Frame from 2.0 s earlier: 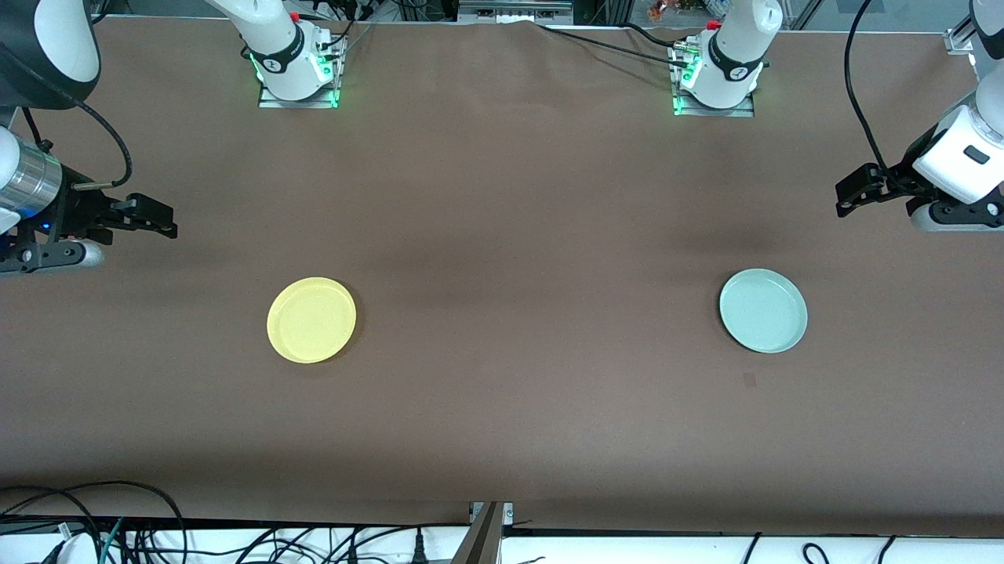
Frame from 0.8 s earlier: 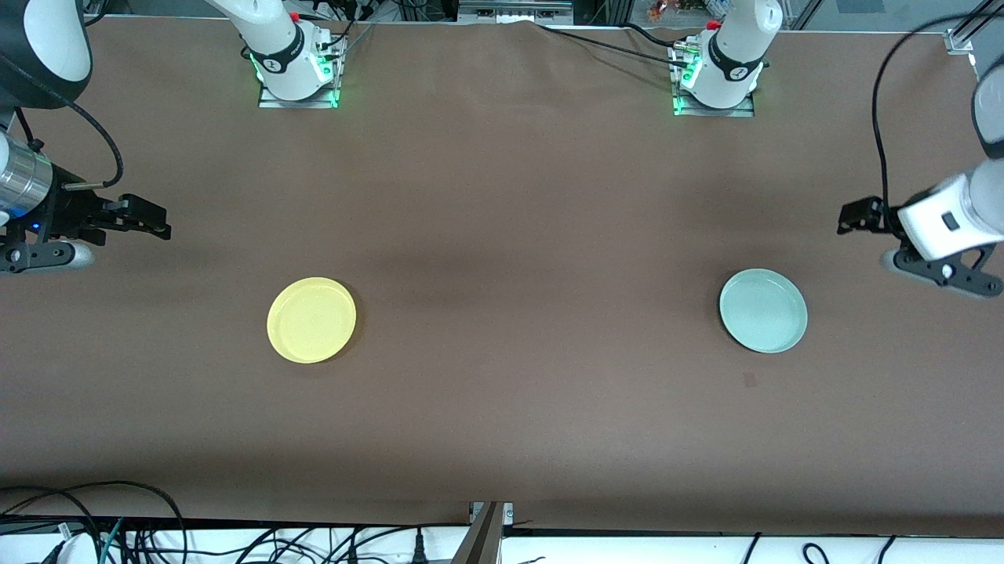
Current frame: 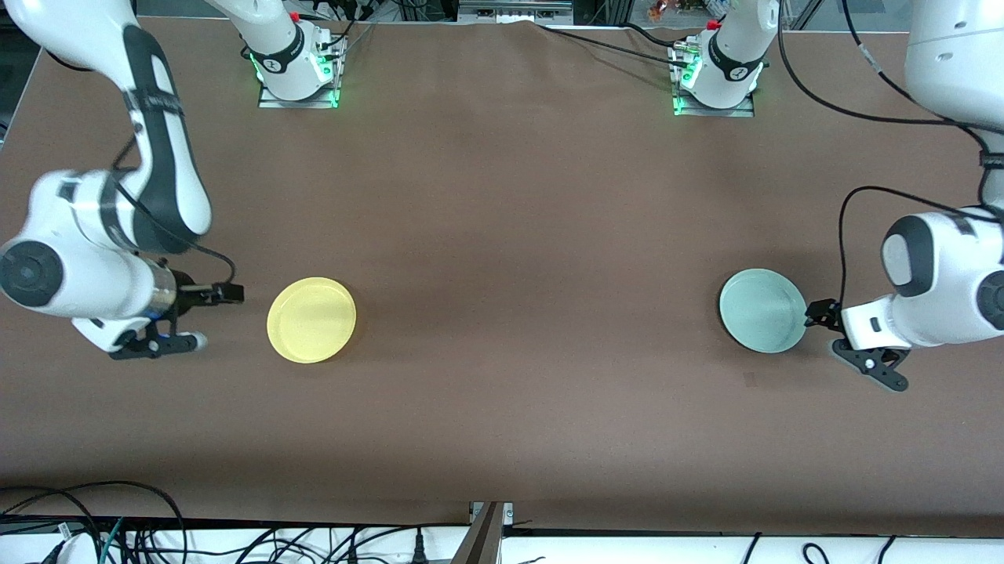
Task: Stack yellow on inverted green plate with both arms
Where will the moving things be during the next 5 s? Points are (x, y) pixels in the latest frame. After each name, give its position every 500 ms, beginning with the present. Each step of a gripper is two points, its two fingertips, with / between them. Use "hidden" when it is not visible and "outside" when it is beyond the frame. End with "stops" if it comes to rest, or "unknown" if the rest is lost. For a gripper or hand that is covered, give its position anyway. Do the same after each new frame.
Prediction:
pale green plate: (762, 310) (762, 310) (761, 310) (762, 314) (749, 321) (716, 322) (671, 304) (620, 282) (594, 272) (568, 266) (554, 279)
robot's left gripper: (809, 322)/(850, 348) (779, 319)/(814, 344) (787, 329)/(796, 337) (800, 342)/(801, 344) (796, 353)/(797, 355) (757, 352)/(759, 354) (694, 320)/(696, 321) (634, 277)/(635, 277) (614, 257)/(615, 257) (556, 261)/(571, 260) (491, 267)/(533, 266)
robot's right gripper: (189, 304)/(238, 299) (223, 326)/(267, 321) (237, 330)/(278, 325) (249, 328)/(277, 325) (259, 328)/(272, 326) stops

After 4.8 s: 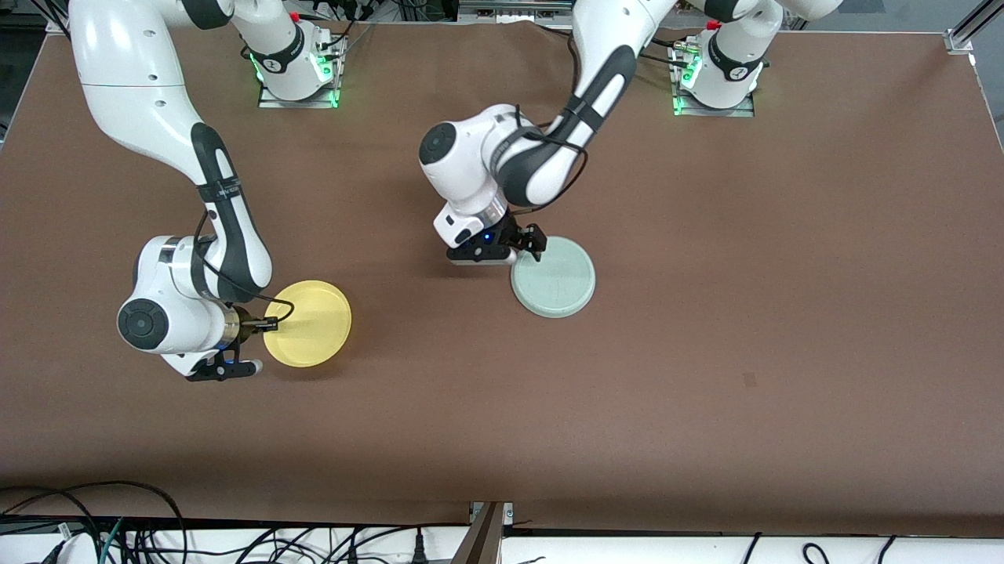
yellow plate: (308, 323) (308, 323) (311, 330) (347, 324) (408, 311) (491, 295) (532, 286) (557, 277) stops
robot's left gripper: (502, 256)/(538, 255) (521, 301)/(566, 297) (646, 306)/(704, 309) (776, 263)/(843, 271) (884, 223)/(953, 235) (866, 208)/(932, 214) (851, 204)/(917, 209) stops
robot's right gripper: (264, 327)/(265, 327) (263, 327)/(264, 327) (267, 331)/(268, 331) (298, 321)/(299, 321) (360, 303)/(361, 303) (450, 280)/(450, 280) (496, 270)/(497, 271) (517, 261)/(518, 261) (515, 264)/(517, 264) (502, 267)/(520, 272) (460, 279)/(499, 293)

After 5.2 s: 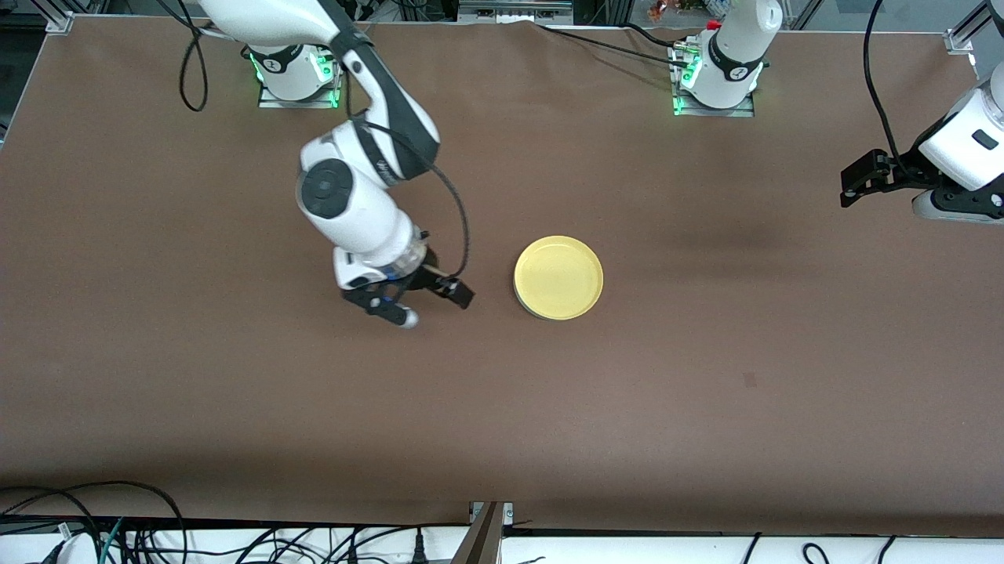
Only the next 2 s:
robot's right gripper: (427, 286)/(466, 304) (316, 286)/(354, 312) (212, 261)/(259, 282) (151, 213)/(209, 219) (148, 197)/(204, 199)

